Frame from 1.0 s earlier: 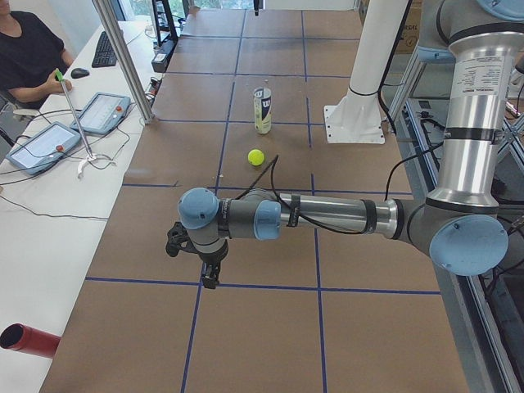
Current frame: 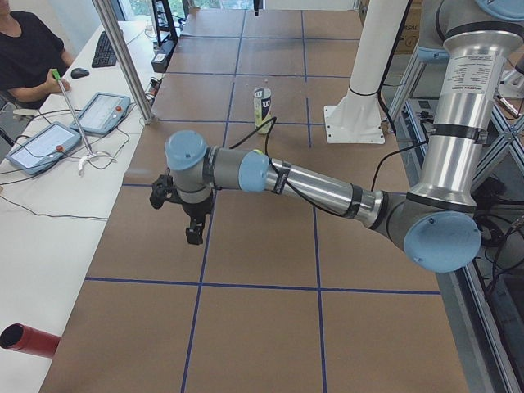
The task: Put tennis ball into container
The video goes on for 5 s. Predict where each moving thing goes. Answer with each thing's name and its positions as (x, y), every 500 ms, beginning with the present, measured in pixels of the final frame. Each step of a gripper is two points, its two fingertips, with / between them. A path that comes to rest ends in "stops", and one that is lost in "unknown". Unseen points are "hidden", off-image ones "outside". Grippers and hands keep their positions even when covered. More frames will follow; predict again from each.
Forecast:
yellow tennis ball: (256, 157) (256, 157) (256, 157) (256, 157) (256, 157) (256, 157) (256, 157) (256, 153) (253, 135) (251, 116) (253, 101)
green-handled reacher stick: (74, 120) (77, 119) (80, 118) (85, 114) (89, 111) (92, 109) (93, 107) stops
black robot gripper: (194, 244)/(196, 237) (217, 191)/(218, 185) (235, 155)/(236, 150) (243, 157)/(244, 151) (251, 159)/(252, 153) (254, 161)/(255, 154) (255, 163)/(256, 155) (255, 160)/(256, 152) (253, 142)/(254, 133) (251, 123)/(252, 115) (253, 108)/(253, 100)

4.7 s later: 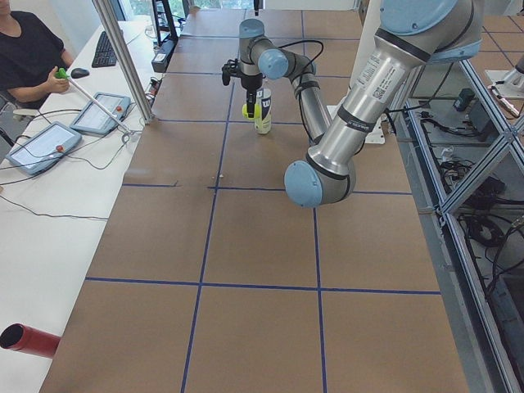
yellow tennis ball: (251, 111) (253, 97) (256, 84) (259, 85) (261, 92) (262, 96) hidden hidden (262, 96) stops
black robot gripper: (251, 117)/(251, 109) (253, 103)/(254, 96) (256, 90)/(257, 83) (259, 88)/(259, 82) (260, 90)/(261, 85) (249, 101)/(250, 95) (224, 127)/(226, 122) (205, 179)/(207, 172) (205, 263)/(208, 256) (211, 291)/(214, 284) (217, 305)/(220, 297)

